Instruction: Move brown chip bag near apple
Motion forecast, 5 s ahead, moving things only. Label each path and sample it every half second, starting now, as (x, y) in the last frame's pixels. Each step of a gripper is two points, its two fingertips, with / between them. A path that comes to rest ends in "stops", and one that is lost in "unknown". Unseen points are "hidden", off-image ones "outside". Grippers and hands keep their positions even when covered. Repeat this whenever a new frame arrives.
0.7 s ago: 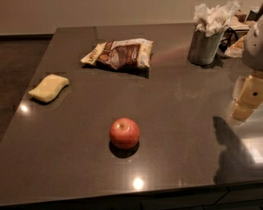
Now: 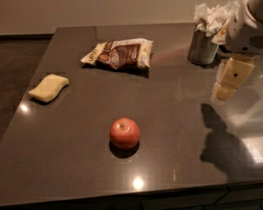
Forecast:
brown chip bag: (121, 55) (121, 55) (121, 55) (121, 55) (121, 55) (121, 55) (121, 55) (119, 55) (116, 56) (117, 57) (126, 65)
robot gripper: (217, 102)/(219, 79) (194, 91)/(197, 71) (172, 81)/(174, 62) (154, 73)/(156, 55) (146, 70)/(148, 53) (139, 69)/(142, 51) (136, 70)/(139, 52) (134, 69)/(136, 55) (134, 66)/(135, 58) (138, 62)/(138, 57) (150, 63)/(150, 58)

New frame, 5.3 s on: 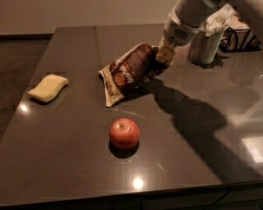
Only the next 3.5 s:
brown chip bag: (133, 72) (141, 82) (142, 88) (140, 94) (139, 99) (138, 102) stops
red apple: (125, 134) (125, 134) (125, 134) (125, 134) (126, 135) (128, 137) stops
robot gripper: (159, 65)/(159, 60) (168, 75)/(168, 70) (172, 84)/(171, 79) (172, 92)/(171, 86) (171, 95)/(170, 88) (171, 96)/(170, 89) (169, 98)/(167, 85) (168, 101)/(166, 81)

